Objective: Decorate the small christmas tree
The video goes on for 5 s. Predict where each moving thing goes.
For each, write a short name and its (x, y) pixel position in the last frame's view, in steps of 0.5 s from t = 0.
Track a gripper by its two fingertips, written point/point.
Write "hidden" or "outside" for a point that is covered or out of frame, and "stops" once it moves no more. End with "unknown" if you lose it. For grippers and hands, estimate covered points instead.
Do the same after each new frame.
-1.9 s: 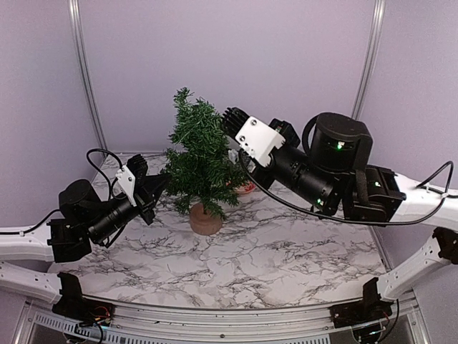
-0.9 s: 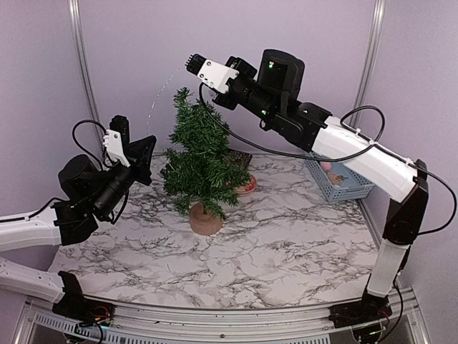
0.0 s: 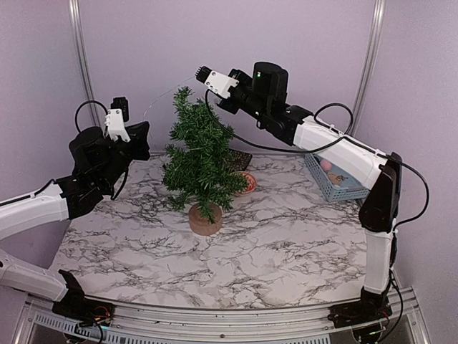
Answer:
thin wire string lights: (174, 120) (170, 120) (176, 125) (188, 136) (199, 142) (202, 147) (202, 148) (202, 150) (204, 153) stops
robot's left gripper: (147, 125)/(148, 125) (135, 109)/(136, 109) (142, 117)/(142, 117) (152, 134)/(152, 134) (159, 137)/(159, 137) (163, 138)/(164, 138) (165, 139)/(165, 139) (166, 139)/(167, 139) (162, 137)/(168, 138) (154, 133)/(162, 134) (155, 134)/(162, 134)
robot's right gripper: (216, 81)/(216, 81) (214, 84)/(214, 84) (220, 93)/(220, 93) (232, 106)/(232, 106) (242, 123)/(242, 123) (243, 137)/(243, 137) (240, 141)/(240, 141) (232, 139)/(232, 139) (234, 153)/(234, 153) (235, 158)/(235, 158) (234, 167)/(236, 166)

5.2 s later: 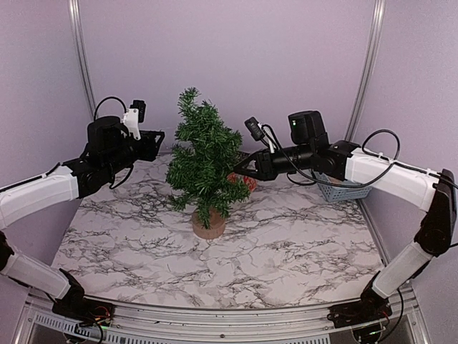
light blue plastic basket: (339, 174) (339, 174) (339, 174) (339, 174) (339, 174) (339, 174) (339, 174) (339, 174) (339, 174) (339, 174) (341, 194)
pink pom-pom ornament: hidden hidden hidden (326, 165) (326, 165) (326, 165) (326, 165) (326, 165) hidden (326, 165) (328, 183)
robot's left gripper: (155, 134)/(163, 135) (146, 138)/(163, 139) (139, 155)/(155, 155) (141, 193)/(154, 193) (163, 213)/(172, 213) (184, 219)/(189, 219) (193, 218)/(196, 218) (186, 210)/(195, 209) (157, 194)/(172, 191) (137, 180)/(154, 178) (134, 178)/(152, 176)
robot's right gripper: (235, 169)/(237, 168) (246, 162)/(250, 159) (255, 179)/(260, 175) (256, 214)/(262, 213) (243, 224)/(248, 224) (231, 221)/(235, 221) (226, 217)/(228, 217) (240, 198)/(244, 199) (317, 153)/(323, 154) (328, 181)/(335, 181) (330, 203)/(338, 203)

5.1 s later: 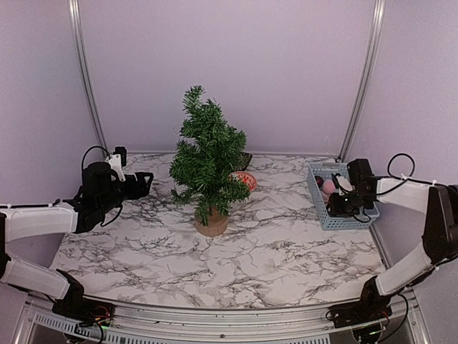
light blue plastic basket: (341, 197) (337, 212) stops
pink pom-pom ornament: (328, 186) (329, 200) (330, 201) (330, 201) (330, 201) (330, 201) (330, 201) (330, 201) (330, 201) (329, 201) (326, 190)
robot's left gripper: (134, 177)/(152, 175) (132, 177)/(150, 174) (129, 174)/(148, 171) (132, 172)/(151, 170) (134, 175)/(152, 172) (134, 174)/(152, 171) (131, 169)/(149, 166) (132, 170)/(150, 167) (134, 172)/(152, 169) (134, 172)/(152, 169) (133, 168)/(151, 165)
robot's right gripper: (325, 211)/(334, 212) (326, 208)/(337, 210) (334, 191)/(346, 193) (332, 201)/(341, 202) (336, 196)/(336, 196) (339, 186)/(339, 186) (341, 176)/(342, 176) (341, 202)/(345, 204) (336, 193)/(344, 196) (329, 197)/(337, 199) (329, 190)/(329, 190)

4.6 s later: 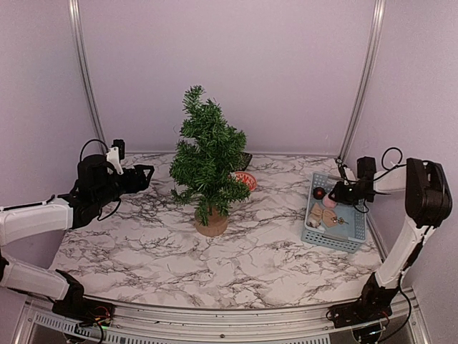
pink pom-pom ornament: (329, 201) (325, 185) (284, 184) (238, 222) (217, 239) (208, 242) (194, 242) (191, 227) (185, 207) (181, 195) (181, 194)
robot's left gripper: (135, 171)/(153, 168) (132, 165)/(149, 163) (144, 168)/(158, 176) (199, 218)/(208, 242) (211, 226)/(218, 252) (212, 238)/(213, 241) (193, 239)/(193, 243) (190, 228)/(191, 231) (184, 203)/(185, 206) (179, 192)/(180, 194) (180, 191)/(182, 193)
robot's right gripper: (329, 196)/(334, 198) (327, 181)/(327, 181) (285, 175)/(285, 175) (232, 221)/(232, 221) (217, 232)/(217, 232) (213, 235)/(214, 225) (221, 232)/(222, 217) (226, 257)/(226, 241) (211, 248)/(211, 236) (199, 235)/(200, 226) (190, 230)/(191, 223)

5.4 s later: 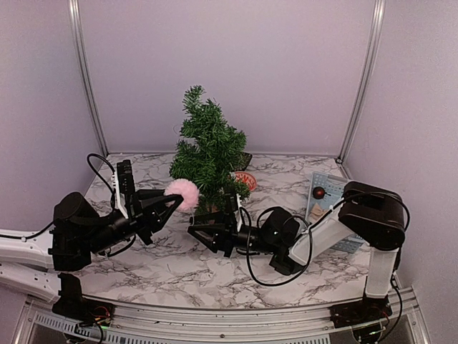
pink pom-pom ornament: (182, 195) (178, 196) (176, 204) (180, 207) (182, 209) (184, 210) (185, 210) (184, 210) (184, 212) (182, 213) (179, 213)
robot's left gripper: (180, 192)/(182, 195) (176, 194)/(178, 196) (178, 207)/(180, 208) (177, 204)/(179, 205) (181, 209)/(183, 210) (184, 210)/(186, 211) (184, 208)/(186, 209) (183, 209)/(185, 210) (183, 211)/(185, 211) (181, 211)/(184, 211) (177, 212)/(179, 213)
robot's right gripper: (190, 228)/(191, 220) (195, 228)/(195, 228) (212, 225)/(212, 225) (215, 219)/(215, 219) (213, 227)/(213, 227) (213, 230)/(213, 230) (201, 237)/(201, 237) (193, 233)/(193, 233) (188, 227)/(188, 227) (193, 212)/(193, 212) (205, 218)/(205, 218)

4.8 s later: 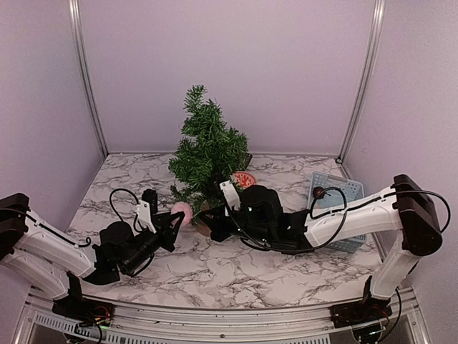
pink pom-pom ornament: (181, 214) (177, 213) (185, 222) (199, 237) (201, 239) (201, 239) (201, 239) (199, 236) (197, 232) (195, 228) (191, 222)
robot's left gripper: (180, 212)/(182, 213) (174, 211)/(176, 211) (177, 213)/(180, 214) (170, 211)/(184, 215) (163, 211)/(178, 214) (154, 211)/(167, 210) (174, 223)/(183, 222) (186, 229)/(191, 228) (193, 228)/(196, 228) (195, 226)/(198, 225) (195, 220)/(197, 219)
robot's right gripper: (200, 214)/(200, 214) (207, 219)/(207, 219) (208, 221)/(208, 221) (204, 225)/(210, 222) (210, 235)/(219, 230) (225, 236)/(234, 228) (252, 223)/(259, 221) (235, 214)/(241, 213) (227, 212)/(231, 212) stops

